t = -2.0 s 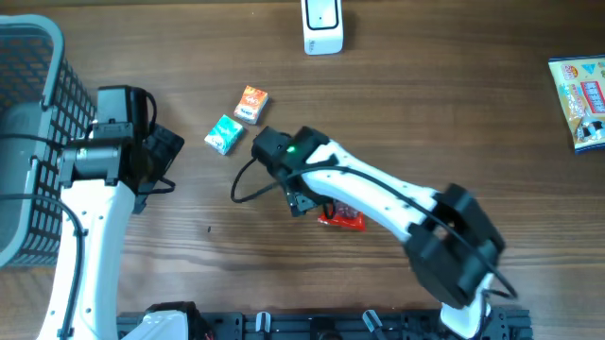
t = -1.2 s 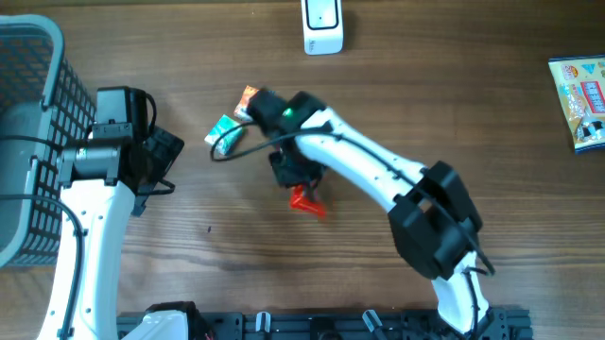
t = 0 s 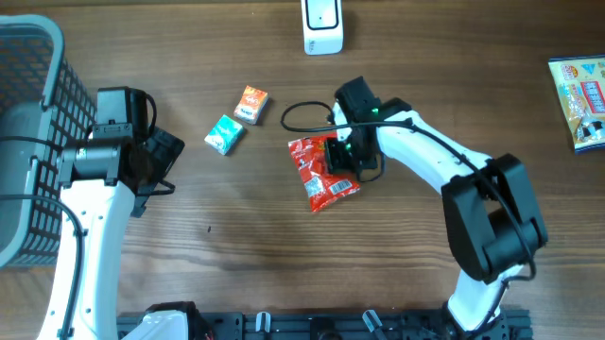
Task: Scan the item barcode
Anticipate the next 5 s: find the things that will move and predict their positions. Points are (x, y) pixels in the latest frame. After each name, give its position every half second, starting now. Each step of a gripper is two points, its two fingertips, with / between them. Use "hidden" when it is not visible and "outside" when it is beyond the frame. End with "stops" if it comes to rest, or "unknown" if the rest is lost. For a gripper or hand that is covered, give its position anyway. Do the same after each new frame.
red snack packet: (323, 170) (322, 176) (346, 169) (370, 167) (389, 169) (389, 173) (368, 167) (366, 170) (362, 176) (357, 184) (331, 182)
robot's right gripper: (331, 170)/(331, 170) (307, 146)/(307, 146) (357, 148)/(357, 148) (381, 161)/(382, 161) (398, 183)/(398, 183) (396, 184)/(396, 184) (367, 154)/(367, 154) (367, 144)/(367, 144) (391, 128)/(405, 130) (359, 175)/(387, 192) (334, 159)/(352, 183)

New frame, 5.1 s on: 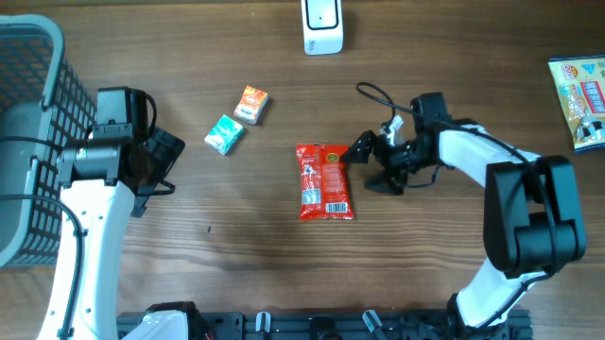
red snack packet: (324, 181) (324, 181) (324, 181) (344, 177) (345, 178) (345, 179) (354, 170) (346, 145) (353, 147) (379, 183) (379, 189)
robot's left gripper: (138, 197)/(167, 152) (149, 175)/(176, 131) (298, 196)/(298, 196) (319, 180)/(319, 180) (327, 169)/(327, 168) (323, 168)/(323, 168) (292, 163)/(294, 160) (311, 154)/(335, 133) (325, 133)/(346, 124) (296, 160)/(321, 139) (331, 199)/(336, 195)
robot's right gripper: (343, 161)/(367, 184) (344, 156)/(372, 174) (338, 154)/(368, 169) (340, 158)/(372, 170) (336, 158)/(366, 172) (352, 172)/(360, 175) (371, 154)/(372, 154) (355, 135)/(355, 135) (344, 118)/(344, 118) (369, 129)/(404, 140) (383, 149)/(401, 151)

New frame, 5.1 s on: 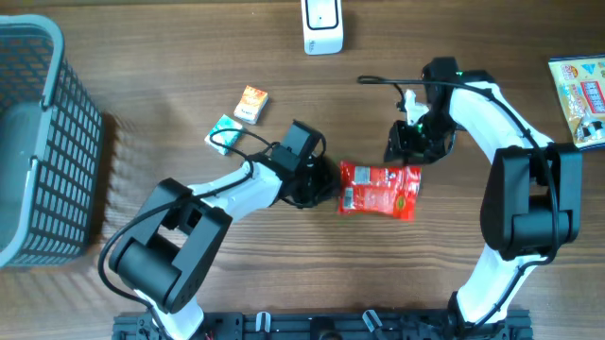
red snack packet: (379, 190) (362, 208) (355, 198) (347, 187) (348, 186) (357, 178) hidden (352, 2) (468, 34) (590, 74) (563, 95)
robot's left gripper: (337, 191)/(341, 188) (315, 182)/(329, 168) (348, 216)/(357, 209) (331, 182)/(331, 182) (328, 184)/(328, 184) (310, 179)/(320, 170) (260, 180)/(291, 154) stops
robot's right gripper: (385, 160)/(402, 163) (361, 188)/(397, 196) (352, 183)/(385, 190) (352, 176)/(378, 185) (347, 187)/(354, 193) (359, 180)/(364, 183) (382, 49)/(390, 49) outside outside (603, 84)/outside (533, 86)/(578, 96)

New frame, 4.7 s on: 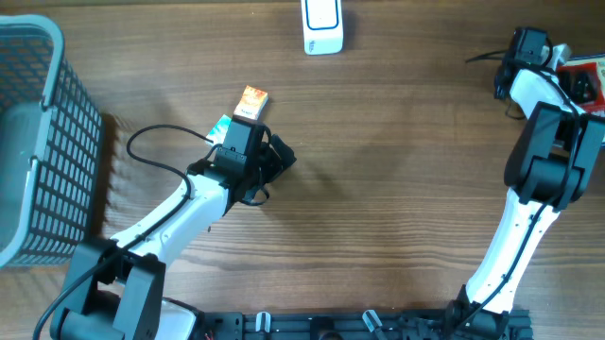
red snack packet: (579, 86) (552, 101) hidden hidden hidden hidden hidden (552, 101) stops
small orange tissue pack: (251, 105) (251, 105) (251, 105) (251, 105) (251, 105) (333, 148) (350, 157) stops
robot's left gripper: (259, 180)/(290, 153) (259, 180)/(290, 153) (259, 190)/(292, 167) (206, 97)/(249, 79) (246, 108)/(282, 104) (340, 154)/(373, 161) (214, 118)/(258, 102) (194, 139)/(239, 120) stops
robot's right gripper: (555, 102)/(596, 96) (534, 37)/(577, 59) (392, 51)/(421, 73) (406, 54)/(443, 74) (406, 54)/(444, 74) (406, 54)/(444, 74) (405, 50)/(439, 76) (333, 129)/(371, 152) (343, 165)/(366, 180) (351, 162)/(365, 173) (356, 166)/(356, 167)

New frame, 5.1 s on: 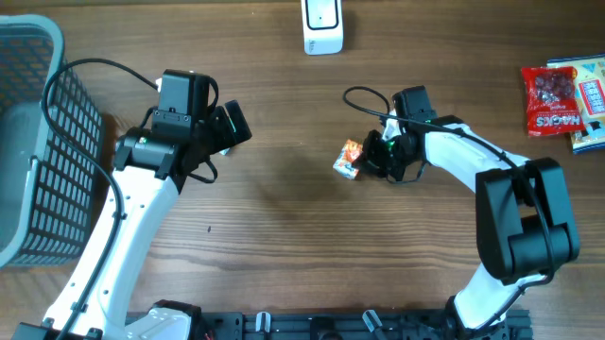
small orange tissue pack: (350, 160) (346, 115) (348, 81) hidden (301, 5) hidden hidden (551, 85) stops
robot's right gripper: (354, 166)/(355, 166) (349, 123)/(349, 123) (351, 90)/(351, 91) (385, 6)/(386, 6) (312, 6)/(312, 6) (465, 0)/outside (564, 99)/outside (519, 46)/(572, 54) (339, 84)/(377, 83) (333, 89)/(374, 85) (333, 89)/(374, 84)

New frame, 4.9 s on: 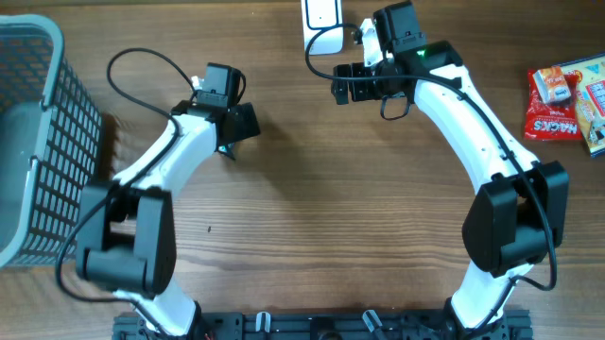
small teal tissue pack: (224, 134) hidden hidden (246, 129) (288, 158) (307, 177) (310, 180) hidden hidden hidden hidden
robot's left gripper: (205, 134)/(246, 123) (243, 145)/(279, 133) (222, 134)/(260, 119) (217, 123)/(246, 101) (274, 136)/(281, 132) (273, 139)/(296, 126) (190, 158)/(225, 131) (173, 168)/(207, 139) stops
robot's right gripper: (333, 89)/(374, 84) (333, 89)/(375, 84) (333, 89)/(375, 84) (333, 89)/(375, 84) (333, 89)/(375, 84) (332, 84)/(373, 82) (274, 151)/(315, 143) (294, 185)/(318, 179) (288, 189)/(302, 182) (292, 190)/(305, 184) (324, 179)/(332, 175)

